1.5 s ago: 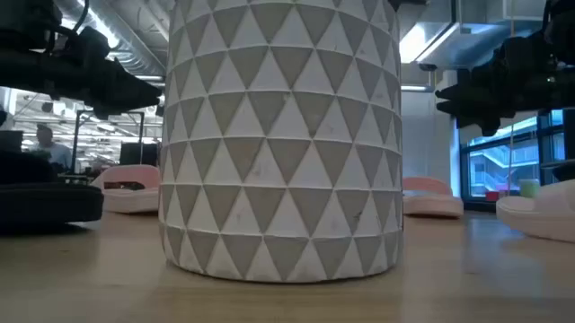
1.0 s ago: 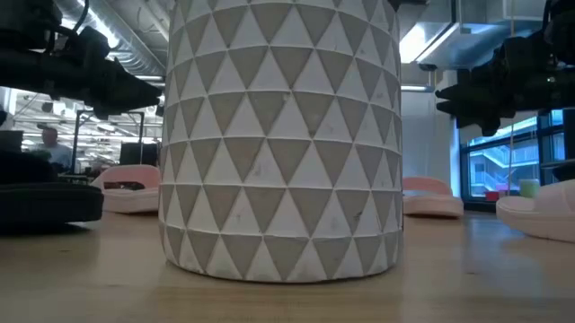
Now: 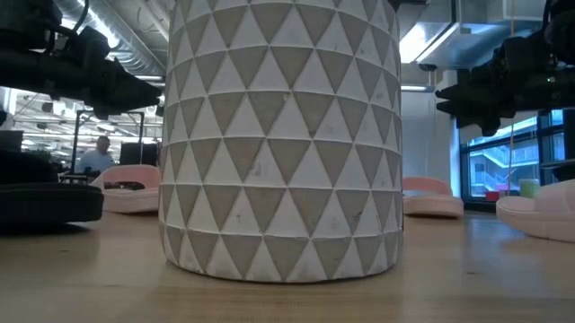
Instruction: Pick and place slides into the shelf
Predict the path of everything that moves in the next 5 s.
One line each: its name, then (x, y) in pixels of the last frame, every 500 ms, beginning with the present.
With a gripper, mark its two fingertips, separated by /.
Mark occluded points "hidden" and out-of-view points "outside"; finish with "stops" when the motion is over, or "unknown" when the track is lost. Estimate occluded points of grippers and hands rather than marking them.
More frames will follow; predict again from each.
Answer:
robot's right gripper: (436, 93)/(435, 105) (435, 90)/(435, 101) (435, 92)/(437, 103) (435, 96)/(438, 107) (435, 99)/(440, 109) (436, 99)/(440, 109) (436, 100)/(441, 109) (436, 91)/(442, 94) (429, 165)/(429, 160) (426, 185)/(428, 178) (425, 184)/(426, 182)

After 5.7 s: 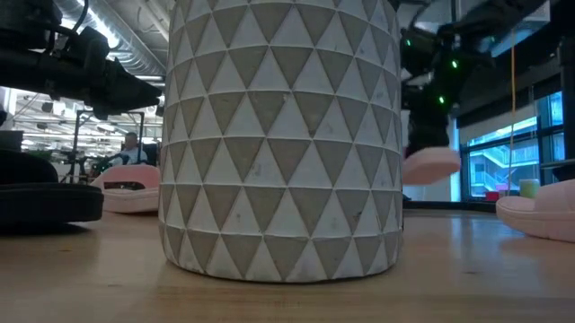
pink slide sandal: (423, 166) (431, 144) (421, 164) (411, 184) (402, 200) (399, 199) (395, 199) (391, 199) stops
robot's right gripper: (405, 151)/(405, 151) (398, 137)/(397, 137) (379, 156)/(378, 156) (365, 172)/(364, 171) (337, 186)/(336, 185) (339, 181)/(335, 176) (350, 187)/(341, 176) (363, 137)/(358, 131) (376, 118)/(388, 130) (405, 158)/(424, 168) (404, 189)/(424, 196)

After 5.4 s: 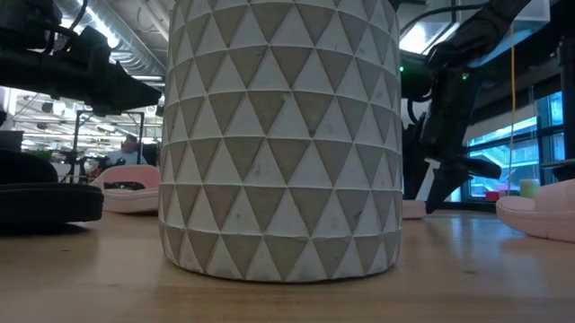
robot's right gripper: (405, 205)/(423, 211) (411, 207)/(413, 208) (393, 199)/(394, 199) (373, 184)/(374, 184) (352, 192)/(354, 192) (344, 196)/(347, 196) (344, 196)/(349, 197) (341, 191)/(354, 195) (358, 154)/(371, 159) (367, 118)/(379, 125) (370, 121)/(382, 128)

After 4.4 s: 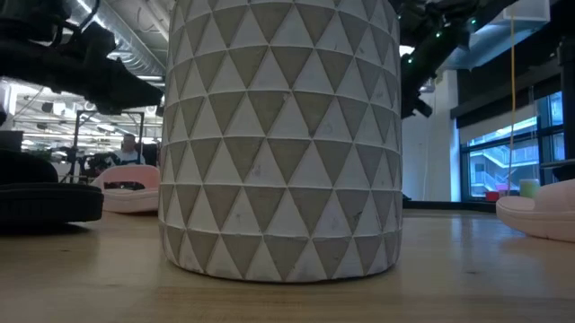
robot's left gripper: (160, 101)/(162, 95) (161, 101)/(160, 97) (177, 60)/(178, 53) (176, 71)/(179, 56) (153, 135)/(156, 133) (140, 170)/(140, 177) (134, 177)/(134, 181) (130, 140)/(130, 140) (186, 53)/(186, 53) (260, 24)/(260, 24) (290, 34)/(290, 34)
robot's right gripper: (364, 118)/(376, 125) (370, 121)/(382, 128) (373, 123)/(385, 128) (373, 123)/(383, 127) (368, 119)/(378, 123) (365, 116)/(375, 120) (364, 115)/(374, 119) (364, 115)/(374, 119) (358, 107)/(368, 115) (336, 55)/(345, 68) (326, 30)/(339, 56)

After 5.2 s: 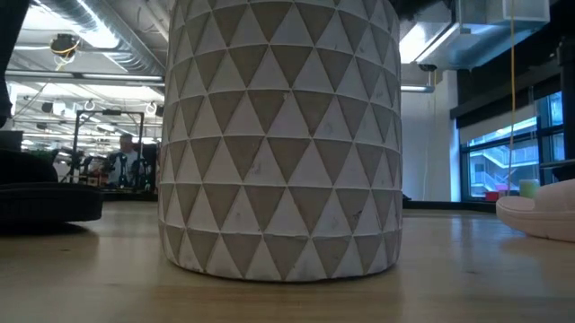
pink slide sandal: hidden hidden hidden hidden hidden hidden hidden hidden hidden (422, 122) (418, 152)
robot's left gripper: (290, 33)/(290, 34) (290, 29)/(290, 29) (290, 28)/(290, 28) (292, 22)/(293, 23) (293, 20)/(295, 24) (289, 22)/(297, 33) (267, 21)/(273, 24) (242, 32)/(243, 20) (221, 70)/(224, 59) stops
robot's right gripper: (323, 24)/(336, 53) (307, 20)/(321, 49) (301, 32)/(311, 53) (304, 39)/(308, 46) (304, 39)/(307, 46) (307, 45)/(311, 51) (321, 54)/(324, 61) (382, 57)/(385, 64) (438, 75)/(441, 83) (453, 95)/(454, 104) (463, 132)/(464, 142)

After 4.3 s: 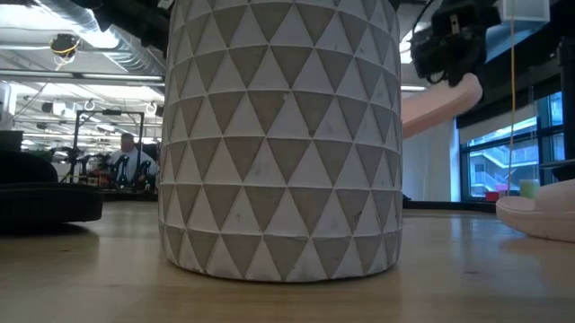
pink slide sandal: (424, 110) (420, 140) (415, 170) (411, 199) (400, 199) (397, 199) (397, 199) (396, 199) hidden hidden hidden
robot's right gripper: (450, 83)/(452, 91) (464, 115)/(466, 125) (427, 165)/(428, 172) (416, 190)/(416, 195) (406, 186)/(405, 192) (412, 170)/(412, 180) (436, 179)/(427, 183) (438, 196)/(430, 198) (392, 192)/(388, 193) (381, 204)/(379, 204) (363, 197)/(362, 198)

